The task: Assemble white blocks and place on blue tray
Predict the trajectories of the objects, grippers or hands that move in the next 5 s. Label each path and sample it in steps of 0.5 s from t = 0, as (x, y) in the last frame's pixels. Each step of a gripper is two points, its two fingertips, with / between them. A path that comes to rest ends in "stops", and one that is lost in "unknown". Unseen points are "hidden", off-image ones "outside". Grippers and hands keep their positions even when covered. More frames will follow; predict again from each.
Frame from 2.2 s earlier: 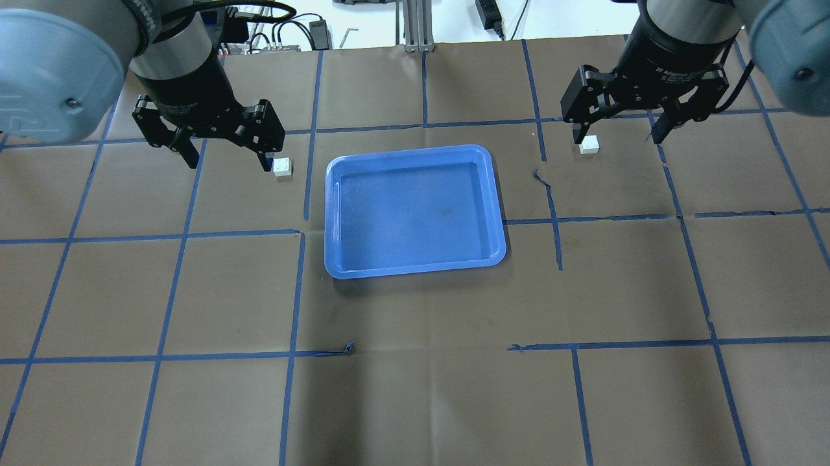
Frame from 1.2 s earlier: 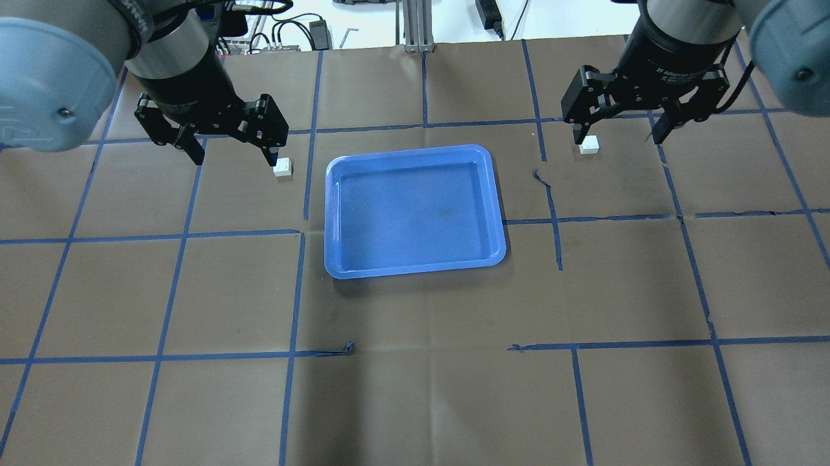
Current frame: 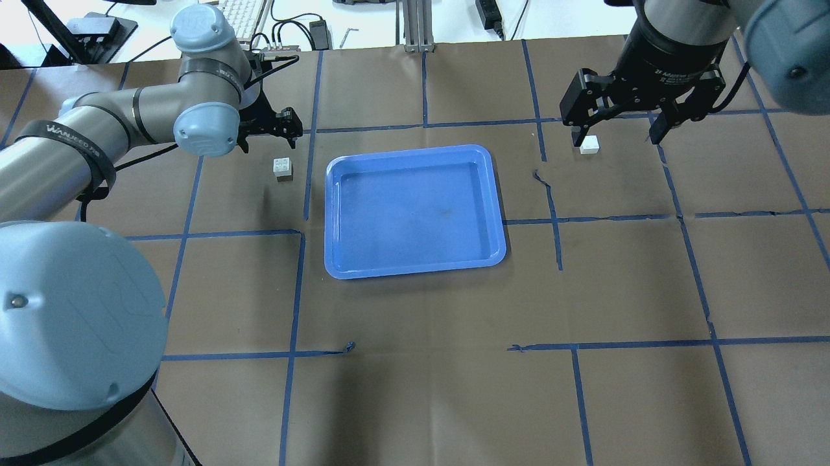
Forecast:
white block: (283, 167) (281, 165) (279, 163) (289, 152) (336, 160) hidden hidden hidden (402, 219) stops
robot's left gripper: (245, 146)/(288, 141) (258, 165)/(298, 161) (270, 168)/(290, 166) (271, 150)/(287, 151) (334, 149)/(346, 160) (384, 183)/(387, 198) (397, 205)/(398, 220) (400, 204)/(400, 227) (393, 176)/(395, 217) (340, 149)/(354, 195) (290, 146)/(337, 177)
robot's right gripper: (579, 141)/(649, 138) (589, 146)/(648, 122) (633, 143)/(661, 99) (672, 103)/(654, 57) (675, 101)/(655, 60) (642, 118)/(632, 80) (614, 142)/(607, 106) (601, 161)/(594, 126) (594, 160)/(588, 128) (590, 148)/(587, 134) (594, 129)/(591, 114)

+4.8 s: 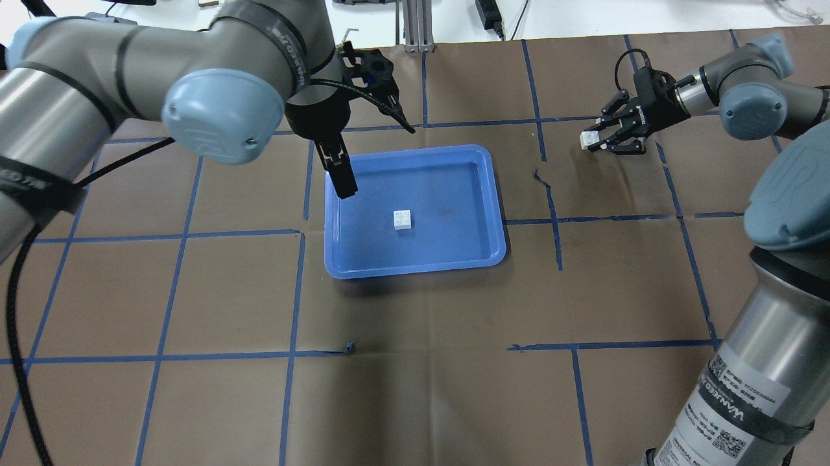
white block: (590, 140) (576, 120) (528, 150) (477, 183) (436, 207) (430, 209) (423, 213) (421, 214) stops
robot's left gripper: (305, 146)/(340, 186) (269, 148)/(327, 163) (237, 126)/(301, 133) (228, 126)/(294, 133) (207, 129)/(275, 133) (194, 135)/(262, 138) (193, 130)/(261, 132) (194, 123)/(261, 125) (196, 122)/(264, 123) (200, 122)/(268, 123) (202, 134)/(269, 135)
robot's right gripper: (594, 138)/(591, 123) (578, 128)/(574, 112) (522, 170)/(519, 154) (454, 201)/(453, 184) (434, 218)/(434, 202) (429, 218)/(429, 202) (421, 222)/(421, 206) (420, 224)/(420, 208) stops

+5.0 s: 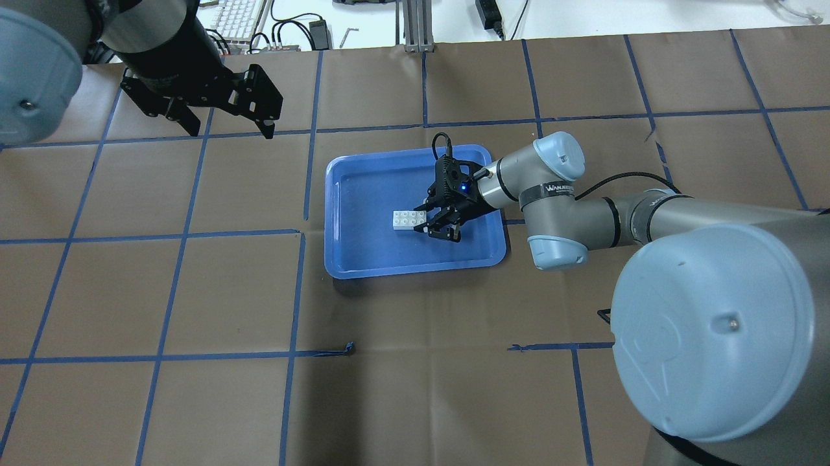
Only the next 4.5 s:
robot's left gripper: (202, 133)/(269, 135) (202, 155)/(268, 156) (201, 155)/(267, 156) (201, 154)/(267, 155) (200, 156)/(268, 150) stops
robot's right gripper: (418, 229)/(418, 214) (418, 230)/(417, 214) (417, 230)/(417, 213) (417, 229)/(417, 212) (418, 233)/(419, 206) (420, 231)/(423, 191) (436, 205)/(442, 166) (467, 192)/(481, 152) (505, 172)/(538, 139) (550, 149)/(606, 130)

